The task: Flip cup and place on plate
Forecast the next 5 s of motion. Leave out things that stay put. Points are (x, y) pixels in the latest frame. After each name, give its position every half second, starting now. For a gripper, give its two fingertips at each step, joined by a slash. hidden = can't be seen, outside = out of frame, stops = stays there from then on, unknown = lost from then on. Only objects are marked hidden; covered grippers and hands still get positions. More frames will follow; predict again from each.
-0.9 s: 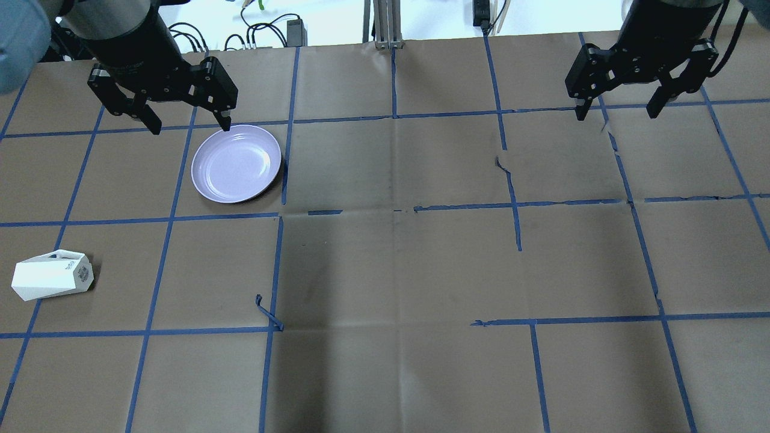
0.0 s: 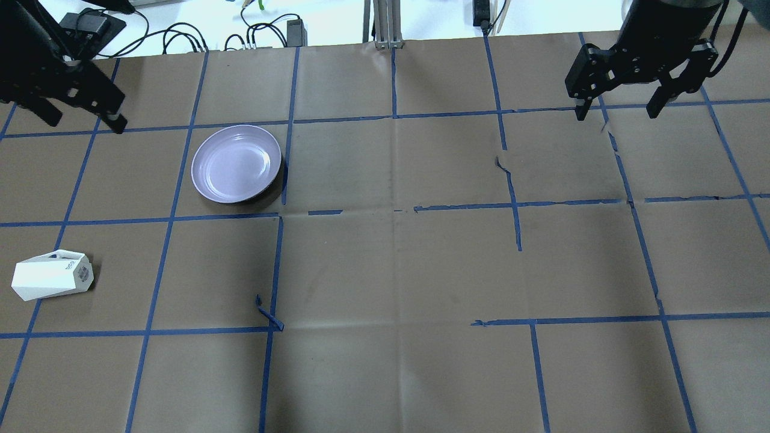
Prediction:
white faceted cup: (53, 275) (53, 275) (53, 275) (53, 275) (53, 275) (53, 275) (52, 274) (51, 272) (53, 261) (62, 220) (79, 179)
robot's left gripper: (48, 122)/(109, 129) outside/(0, 153) outside outside outside (11, 260)/(13, 243) (27, 274)/(23, 256) (39, 269)/(37, 263) (30, 242)/(30, 241) (43, 193)/(43, 192) (118, 152)/(119, 152)

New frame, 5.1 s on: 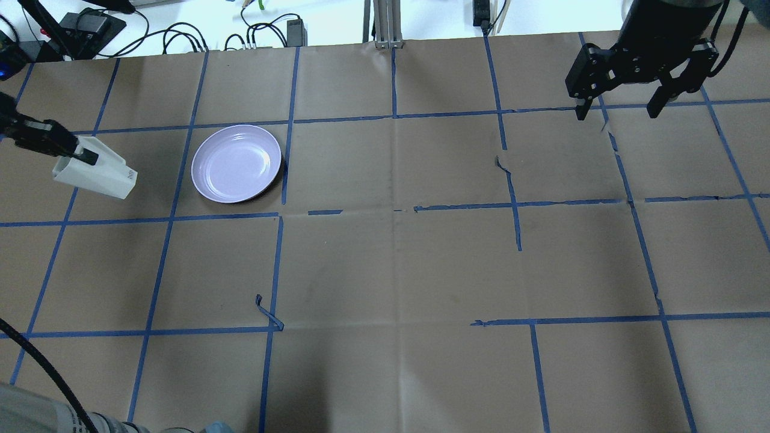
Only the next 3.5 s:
white faceted cup: (95, 168) (195, 158) (222, 169) (231, 172) stops
robot's left gripper: (140, 145)/(142, 145) (210, 149)/(211, 149) (236, 161)/(238, 161) (230, 159)/(250, 163) (206, 145)/(248, 150) (186, 128)/(238, 129) (174, 128)/(232, 126) (168, 129)/(229, 127)

